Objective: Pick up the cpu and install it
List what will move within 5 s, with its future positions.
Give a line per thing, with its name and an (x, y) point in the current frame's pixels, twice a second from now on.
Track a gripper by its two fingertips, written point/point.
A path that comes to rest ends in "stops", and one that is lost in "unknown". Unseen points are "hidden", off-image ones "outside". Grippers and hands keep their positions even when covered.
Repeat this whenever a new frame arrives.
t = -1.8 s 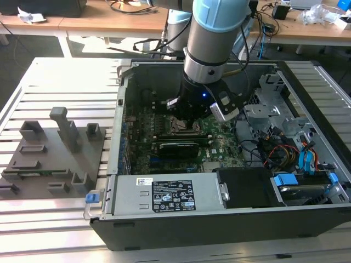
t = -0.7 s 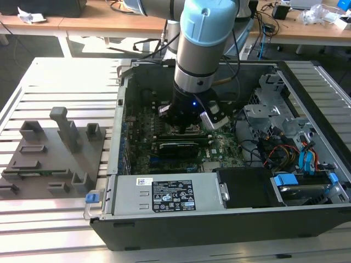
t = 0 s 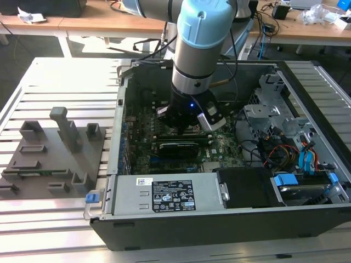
gripper: (179, 133)/(179, 133) (175, 134)/(175, 134) (172, 134)/(172, 134) (170, 134)/(170, 134) (169, 133)/(169, 133) (169, 133)/(169, 133) (169, 133)/(169, 133) (169, 134)/(169, 134) stops

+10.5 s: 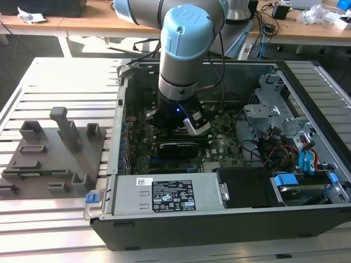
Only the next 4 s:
gripper: (169, 134)/(169, 134) (169, 134)/(169, 134) (169, 132)/(169, 132) (171, 129)/(171, 129) (176, 126)/(176, 126) (181, 125)/(181, 125) (186, 125)/(186, 125) (189, 126)/(189, 126) (189, 124)/(189, 124)

